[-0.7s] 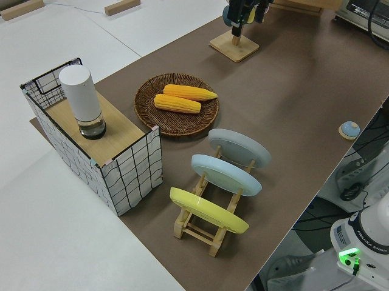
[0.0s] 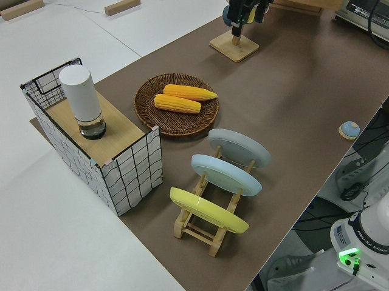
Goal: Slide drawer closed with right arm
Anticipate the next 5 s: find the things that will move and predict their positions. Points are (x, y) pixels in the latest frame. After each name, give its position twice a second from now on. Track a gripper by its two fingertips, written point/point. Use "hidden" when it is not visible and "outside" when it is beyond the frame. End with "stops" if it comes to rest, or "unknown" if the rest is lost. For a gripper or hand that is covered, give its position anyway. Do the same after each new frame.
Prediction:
black robot gripper: outside outside outside outside outside outside (315, 7)/(317, 7) (309, 10)/(312, 10) (304, 9)/(307, 9) (303, 7)/(305, 7) (302, 4)/(305, 4)

